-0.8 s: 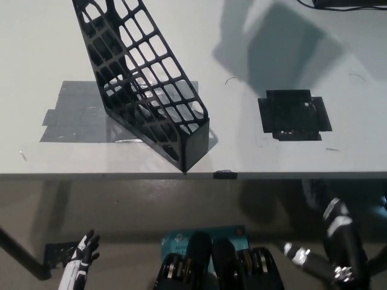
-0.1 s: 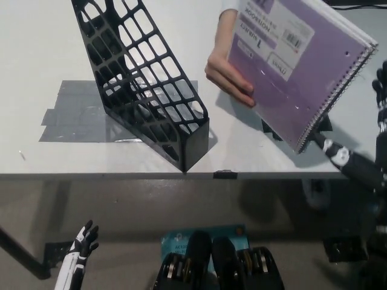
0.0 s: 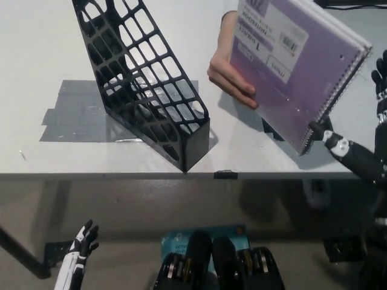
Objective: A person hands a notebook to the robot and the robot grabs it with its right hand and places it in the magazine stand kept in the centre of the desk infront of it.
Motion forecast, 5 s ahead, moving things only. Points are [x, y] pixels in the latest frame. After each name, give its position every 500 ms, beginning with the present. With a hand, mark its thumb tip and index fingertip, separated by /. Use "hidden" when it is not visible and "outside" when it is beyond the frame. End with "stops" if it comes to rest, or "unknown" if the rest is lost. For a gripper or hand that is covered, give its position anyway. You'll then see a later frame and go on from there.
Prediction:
purple spiral notebook: [294, 58] [303, 68] [300, 69] [282, 59] [267, 76] [264, 76] [268, 44] [263, 20] [250, 9] [230, 15] [215, 15]
left robot hand: [98, 244]/[97, 226] [98, 240]/[97, 222] [97, 239]/[97, 221] [99, 236]/[97, 217] [99, 234]/[97, 214] [101, 231]/[98, 211] [102, 228]/[98, 208] [100, 228]/[96, 207] [99, 228]/[95, 207] stops
right robot hand: [310, 124]/[386, 51] [301, 97]/[377, 33] [288, 86]/[359, 26] [270, 74]/[323, 47] [260, 84]/[295, 68] [258, 83]/[293, 68] [284, 47]/[323, 30] [292, 17]/[329, 11] [281, 0]/[319, 0] [250, 0]/[293, 0] [231, 1]/[274, 0]
human hand: [259, 63]/[255, 92] [268, 68]/[265, 97] [266, 69]/[263, 98] [251, 60]/[247, 89] [243, 68]/[242, 97] [231, 71]/[232, 103] outside outside outside outside outside

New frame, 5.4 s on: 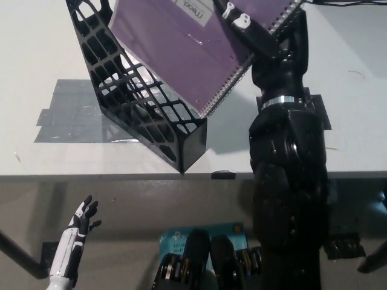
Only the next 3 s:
purple spiral notebook: [199, 13] [175, 23] [158, 38] [141, 68] [131, 83] stops
left robot hand: [100, 222]/[97, 202] [101, 219]/[97, 198] [101, 217]/[98, 197] [101, 213]/[99, 194] [102, 207]/[100, 188] stops
right robot hand: [214, 0]/[255, 0] [182, 2]/[222, 0] [153, 11]/[192, 3] [123, 23]/[161, 8] [108, 26]/[161, 2] [174, 5]/[239, 0] [294, 94]/[356, 14]

